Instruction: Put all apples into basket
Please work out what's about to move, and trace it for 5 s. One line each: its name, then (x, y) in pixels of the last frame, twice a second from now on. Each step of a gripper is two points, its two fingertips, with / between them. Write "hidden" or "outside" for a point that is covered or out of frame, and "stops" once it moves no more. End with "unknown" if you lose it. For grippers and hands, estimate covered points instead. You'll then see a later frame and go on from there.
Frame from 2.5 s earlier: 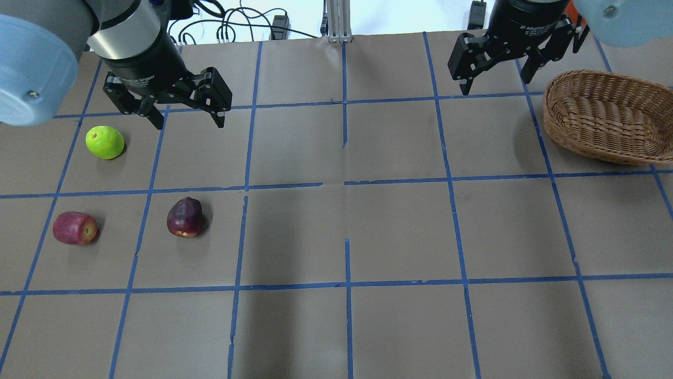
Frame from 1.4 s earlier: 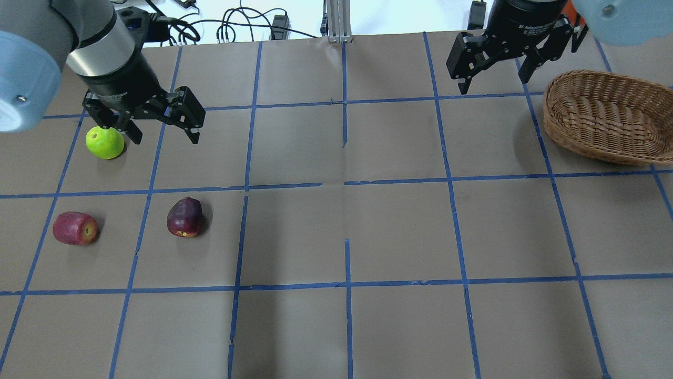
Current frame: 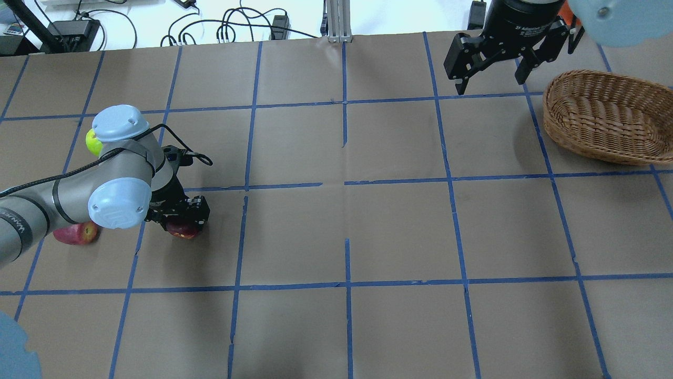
dark purple apple: (186, 218) (200, 208) (286, 182) (346, 186) (347, 184) (348, 183) (348, 183) (348, 183) (347, 185) (363, 171) (404, 137)
robot's left gripper: (168, 227)/(202, 227) (184, 210)/(214, 204) (292, 190)/(320, 178) (327, 197)/(360, 185) (296, 171)/(331, 153) (200, 169)/(242, 157) (76, 190)/(121, 189) (54, 199)/(90, 204) (57, 213)/(90, 220) (58, 223)/(90, 231) (66, 223)/(89, 228)
robot's right gripper: (461, 91)/(515, 82) (460, 92)/(514, 83) (462, 89)/(516, 80) (462, 85)/(517, 76) (463, 87)/(518, 78) (459, 94)/(513, 86) (377, 119)/(422, 116) (332, 158)/(372, 157) (326, 172)/(364, 171) (326, 189)/(361, 186) (347, 159)/(378, 158)

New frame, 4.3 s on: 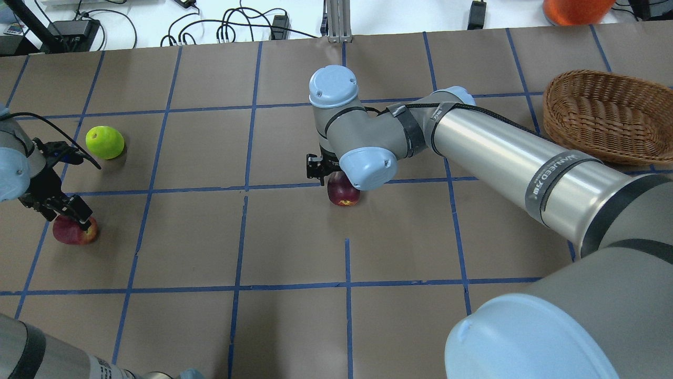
dark purple apple: (344, 187) (385, 153) (435, 119) (603, 85) (646, 98) (656, 110) (652, 118) (656, 117) (656, 117) hidden (656, 117)
red apple: (75, 228) (75, 221) (80, 212) (149, 177) (265, 174) (324, 178) (340, 183) stops
robot's left gripper: (54, 219)/(87, 227) (61, 224)/(92, 231) (70, 212)/(94, 213) (138, 180)/(165, 174) (260, 177)/(286, 165) (323, 184)/(346, 172) (322, 181)/(356, 163) (265, 147)/(301, 129) (161, 136)/(201, 128) (100, 129)/(137, 129) (84, 129)/(117, 134)
robot's right gripper: (325, 184)/(361, 182) (330, 185)/(360, 183) (416, 117)/(450, 117) (580, 83)/(613, 79) (645, 99)/outside (651, 104)/outside (631, 79)/(668, 68) (537, 72)/(575, 62) (397, 103)/(433, 86) (335, 159)/(370, 140) (321, 179)/(350, 158)

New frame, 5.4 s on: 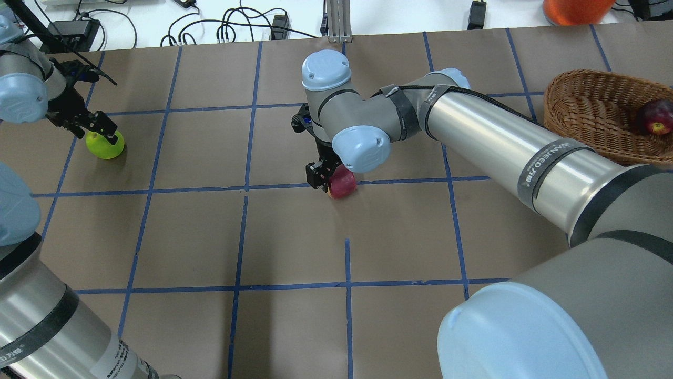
red apple: (340, 181) (343, 180) (396, 127) (554, 78) (619, 92) (630, 128) (634, 137) (631, 132) (630, 131) (631, 132) hidden
green apple: (105, 142) (105, 142) (104, 142) (96, 134) (125, 131) (247, 142) (312, 161) (336, 175) stops
robot's left gripper: (83, 135)/(114, 141) (89, 140)/(118, 144) (90, 145)/(119, 148) (87, 139)/(113, 140) (128, 137)/(158, 133) (242, 152)/(274, 141) (315, 179)/(345, 167) (320, 181)/(354, 166) (289, 164)/(329, 149) (216, 168)/(268, 166) (170, 160)/(224, 159)
robot's right gripper: (325, 190)/(354, 169) (330, 193)/(356, 177) (377, 133)/(404, 129) (537, 83)/(565, 81) (620, 110)/(646, 103) (631, 123)/(664, 114) (616, 96)/(653, 86) (564, 87)/(602, 80) (475, 96)/(513, 92) (372, 123)/(411, 120) (316, 156)/(353, 155)

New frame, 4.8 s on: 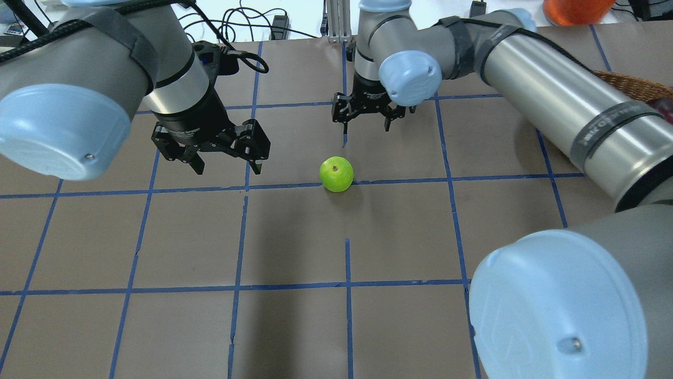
green apple: (336, 174) (336, 174) (342, 164) (397, 121) (536, 72) (598, 92) (600, 109) (594, 109) stops
robot's left gripper: (187, 165)/(240, 165) (162, 155)/(216, 155) stops
robot's right gripper: (327, 143)/(364, 142) (316, 171)/(352, 170) (318, 176)/(351, 176) (370, 117)/(405, 121) (520, 75)/(556, 72) (589, 100)/(621, 95) (596, 99)/(632, 93) (553, 77)/(599, 71) (469, 126)/(523, 113) (465, 108)/(521, 97) (465, 103)/(523, 95)

